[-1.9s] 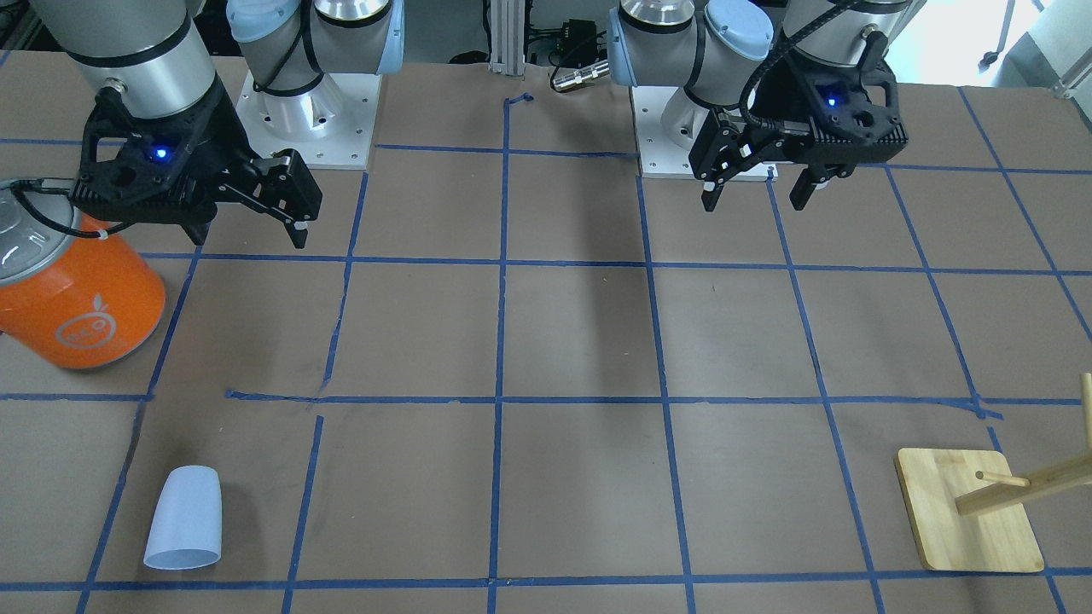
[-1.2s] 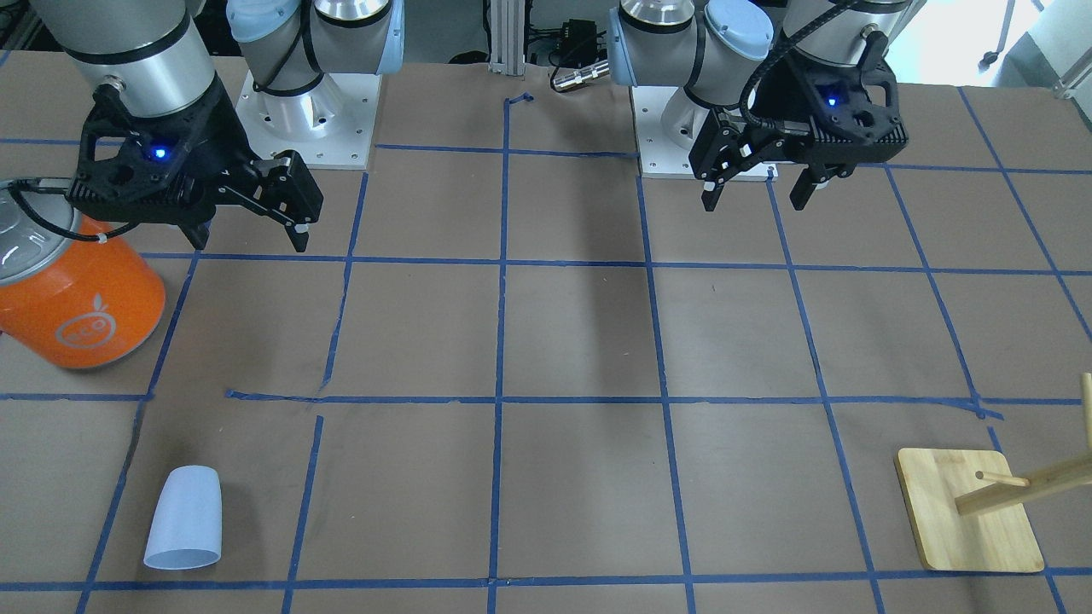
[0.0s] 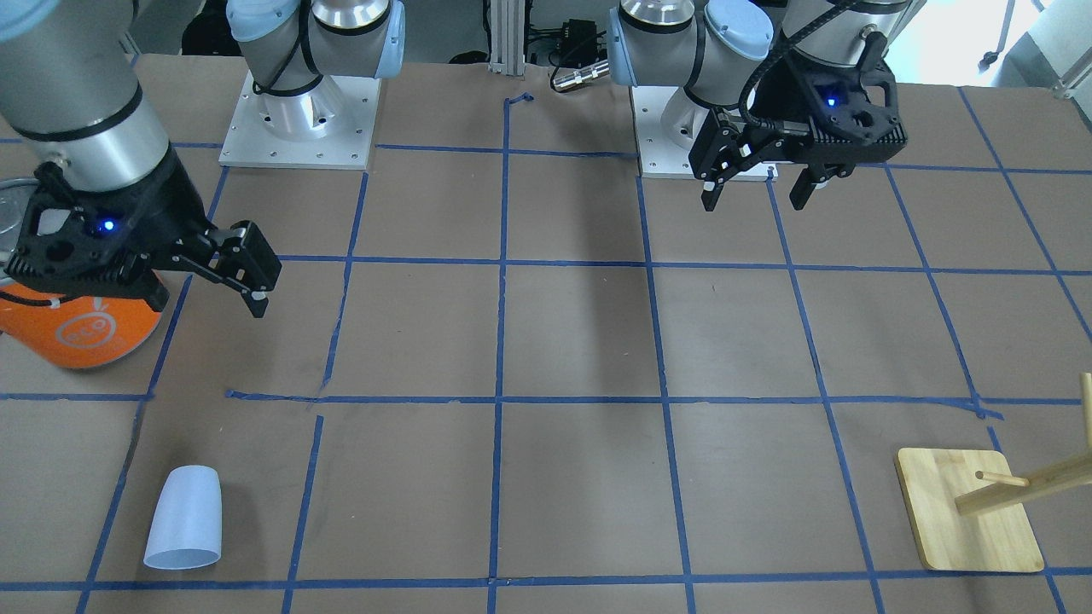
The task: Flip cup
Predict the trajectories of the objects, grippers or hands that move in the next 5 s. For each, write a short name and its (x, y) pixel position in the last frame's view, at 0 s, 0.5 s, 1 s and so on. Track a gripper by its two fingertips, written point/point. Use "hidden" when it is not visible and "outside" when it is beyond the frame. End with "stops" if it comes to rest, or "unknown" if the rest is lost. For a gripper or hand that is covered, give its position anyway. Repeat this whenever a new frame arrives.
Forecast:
light blue cup: (184, 518) (184, 518) (184, 518) (184, 518) (184, 518) (188, 524) (193, 531) (273, 511) (393, 476) (512, 441) (558, 427)
robot's right gripper: (260, 307)/(167, 301) (211, 408)/(120, 405) (190, 481)/(104, 489) (201, 510)/(120, 519) (215, 515)/(139, 524) (219, 523)/(147, 532) (216, 536)/(149, 545) (367, 517)/(301, 545) (523, 451)/(488, 498) (572, 417)/(563, 464) (559, 408)/(561, 454)

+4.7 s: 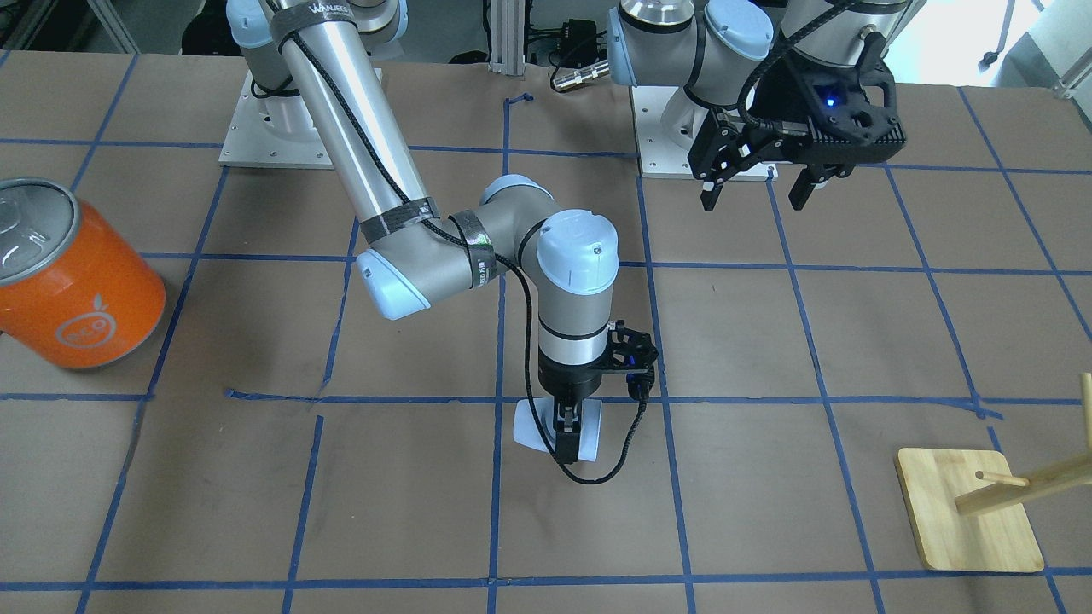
robot's left gripper: (790, 204)/(709, 206) (790, 204)/(709, 205) (790, 204)/(709, 205) (791, 204)/(710, 205) (791, 204)/(710, 205) (791, 205)/(710, 207) (775, 249)/(697, 247) (739, 334)/(672, 332) (682, 386)/(623, 376) (648, 415)/(596, 399) (625, 434)/(580, 416)
robot's right gripper: (566, 412)/(564, 459) (560, 408)/(562, 454) (563, 409)/(568, 455) (574, 410)/(579, 456) (578, 406)/(584, 460) (578, 404)/(573, 461) (496, 438)/(466, 500) (320, 449)/(242, 496) (255, 392)/(161, 395) (286, 324)/(196, 307) (345, 318)/(257, 304)

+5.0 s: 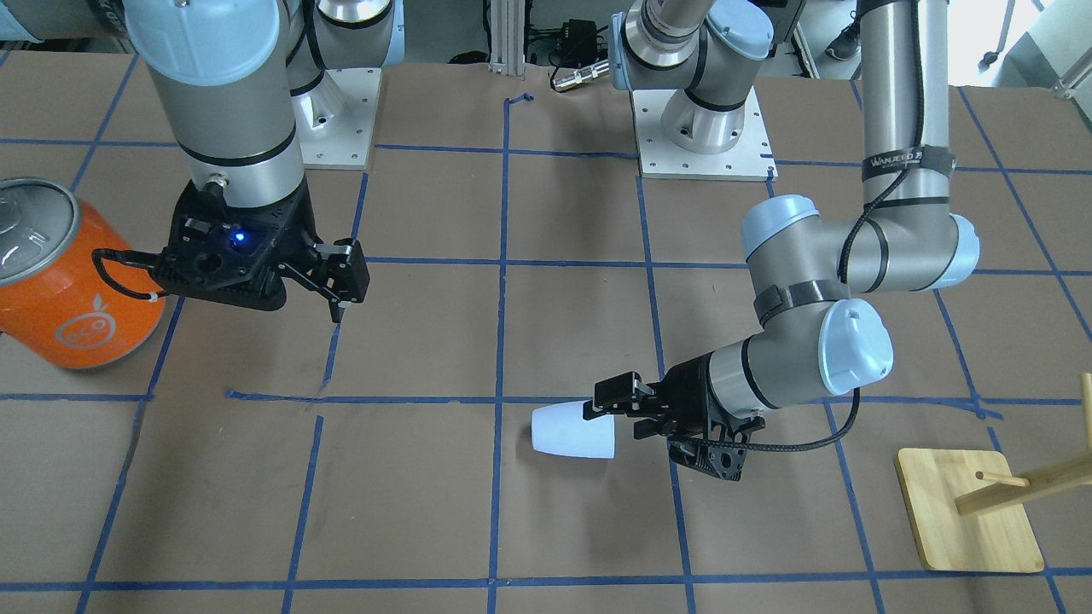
light blue cup: (575, 428) (572, 427) (574, 428) (638, 450) (702, 472) (765, 493) (772, 494) (780, 494) stops
robot's left gripper: (626, 433)/(581, 416) (579, 425)/(569, 421) (575, 426)/(573, 426) (690, 469)/(686, 469) (773, 486)/(769, 485) (774, 486)/(758, 484) (807, 480)/(739, 469) (815, 420)/(732, 406) (815, 339)/(725, 327) (793, 236)/(705, 229) (788, 220)/(701, 214)
robot's right gripper: (346, 317)/(257, 303) (314, 312)/(232, 295) (307, 280)/(226, 261) (303, 265)/(223, 245) (304, 265)/(223, 245) (305, 264)/(224, 245) (306, 263)/(225, 244) (306, 263)/(226, 244) (307, 262)/(226, 243) (307, 262)/(226, 243) (304, 253)/(222, 235)

